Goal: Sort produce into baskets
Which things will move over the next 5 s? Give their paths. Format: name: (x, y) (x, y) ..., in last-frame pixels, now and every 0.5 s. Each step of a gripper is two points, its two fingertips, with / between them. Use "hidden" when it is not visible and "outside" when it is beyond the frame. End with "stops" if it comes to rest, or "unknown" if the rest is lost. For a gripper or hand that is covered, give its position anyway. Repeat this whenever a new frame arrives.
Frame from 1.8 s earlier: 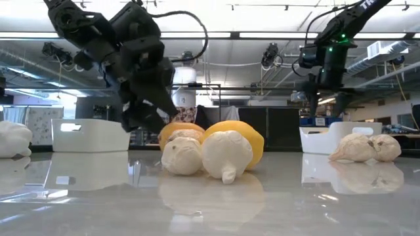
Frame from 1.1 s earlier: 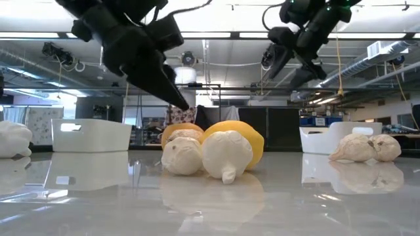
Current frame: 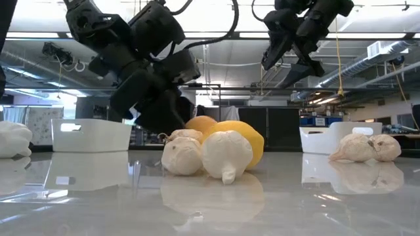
orange-yellow lemon: (201, 129) (213, 133) hidden hidden hidden (277, 102) (306, 113) hidden hidden hidden hidden
robot's left gripper: (205, 146)/(195, 147) (208, 142)/(207, 141) (207, 142)/(211, 139) (206, 144)/(211, 139) (205, 136)/(212, 125) (193, 128)/(203, 114) (199, 123)/(208, 107) (202, 119)/(210, 106) (197, 125)/(203, 113) (196, 125)/(197, 116) (204, 107)/(199, 84)
robot's right gripper: (265, 69)/(281, 88) (227, 70)/(231, 94) (218, 114)/(223, 133) (220, 145)/(226, 154) (222, 136)/(233, 145) (271, 104)/(286, 108) (309, 116)/(327, 114) (306, 133)/(330, 131) (290, 101)/(313, 107) (262, 61)/(282, 81) (286, 52)/(305, 74)

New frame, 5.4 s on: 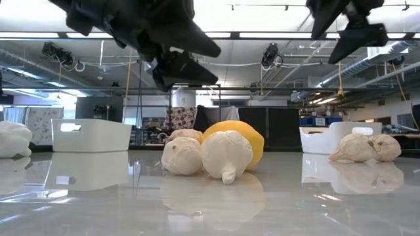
bright yellow lemon: (232, 146) (232, 146) (229, 147) (230, 147) (238, 131) (250, 56) (258, 4) (261, 2) (267, 24) (278, 61) hidden
robot's left gripper: (217, 80)/(219, 53) (243, 110)/(255, 88) (235, 164)/(250, 153) (237, 163)/(253, 154) (244, 157)/(261, 142) (261, 70)/(270, 40) (270, 14)/outside (274, 7)/outside (269, 18)/outside (226, 45)/(233, 18) (209, 66)/(213, 51)
robot's right gripper: (314, 40)/(332, 65) (319, 34)/(335, 59) (347, 47)/(364, 73) (342, 49)/(361, 77) (328, 36)/(349, 68) (312, 4)/(332, 44) outside/(284, 14) outside/(262, 27) outside/(255, 30) (263, 62)/(278, 78) (307, 106)/(324, 109)

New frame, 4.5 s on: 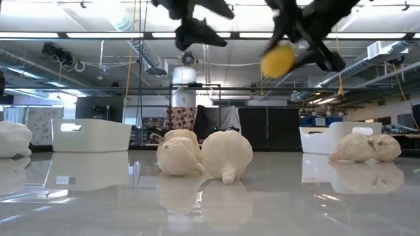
round orange citrus fruit: hidden hidden hidden hidden hidden hidden hidden hidden hidden (419, 94) (335, 87)
robot's left gripper: (226, 45)/(233, 18) (209, 66)/(213, 51) (190, 100)/(193, 91) (218, 74)/(221, 62) (236, 43)/(238, 24) (240, 20)/outside (240, 8)/outside (238, 9)/outside (228, 34)/(229, 5) (229, 47)/(234, 22) (229, 56)/(235, 33)
robot's right gripper: (263, 62)/(278, 78) (307, 106)/(324, 109) (321, 114)/(343, 114) (302, 111)/(324, 115) (280, 82)/(299, 98) outside outside outside outside outside (314, 96)/(331, 98)

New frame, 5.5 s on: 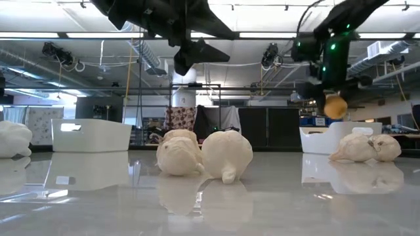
orange-yellow lemon: hidden hidden hidden hidden hidden hidden hidden hidden hidden (355, 95) (320, 108)
robot's left gripper: (229, 58)/(234, 37) (212, 84)/(219, 68) (217, 78)/(224, 62) (222, 70)/(229, 51) (224, 64)/(231, 44) (214, 78)/(223, 58) (213, 78)/(223, 59) (213, 78)/(223, 60) (224, 63)/(230, 43) (215, 78)/(223, 60) (204, 97)/(214, 85)
robot's right gripper: (322, 115)/(341, 111) (326, 127)/(348, 121) (293, 102)/(313, 109) (324, 66)/(329, 91) outside/(382, 70) outside outside outside outside (319, 93)/(329, 101) (306, 115)/(325, 114)

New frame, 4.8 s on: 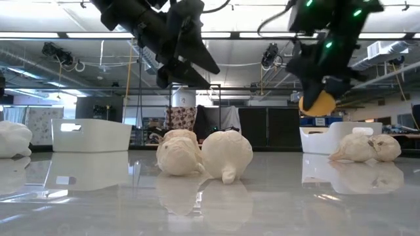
orange-yellow lemon: (317, 104) (325, 114) (334, 125) (337, 129) stops
small white garlic bulb: hidden hidden hidden hidden hidden hidden hidden (209, 88) (202, 55) (197, 34) (194, 18)
robot's left gripper: (209, 87)/(218, 72) (205, 112)/(214, 99) (206, 112)/(211, 99) (166, 138)/(166, 131) (184, 119)/(193, 107) (182, 118)/(194, 105) (184, 119)/(196, 109) (176, 96)/(186, 89) (182, 57)/(185, 49) (205, 41)/(206, 36) (185, 39)/(187, 36)
robot's right gripper: (306, 111)/(323, 111) (317, 117)/(338, 115) (329, 124)/(356, 120) (255, 100)/(273, 107) (230, 137)/(238, 142) (221, 151)/(226, 154) (220, 151)/(223, 153) (209, 96)/(211, 104) (202, 46)/(202, 58) (199, 22)/(198, 36) (196, 13)/(195, 27)

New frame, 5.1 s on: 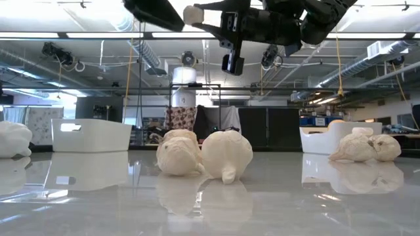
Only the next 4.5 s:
small white garlic bulb: (193, 15) (196, 5) (198, 2) (197, 4) (195, 9) (193, 15) (150, 29) (93, 45) hidden hidden
robot's left gripper: (182, 31)/(184, 27) (194, 28)/(195, 24) (189, 33)/(190, 20) (196, 18)/(198, 2) (202, 13)/(203, 2) (204, 12)/(205, 3) (164, 50)/(170, 42) (81, 56)/(86, 41) (21, 38)/(22, 17) outside
robot's right gripper: (194, 8)/(193, 23) (196, 1)/(194, 16) (198, 2)/(195, 17) outside/(196, 12) outside/(197, 10) outside/(196, 14) (201, 27)/(199, 51) (205, 57)/(208, 79) (207, 61)/(210, 83) (208, 59)/(210, 82)

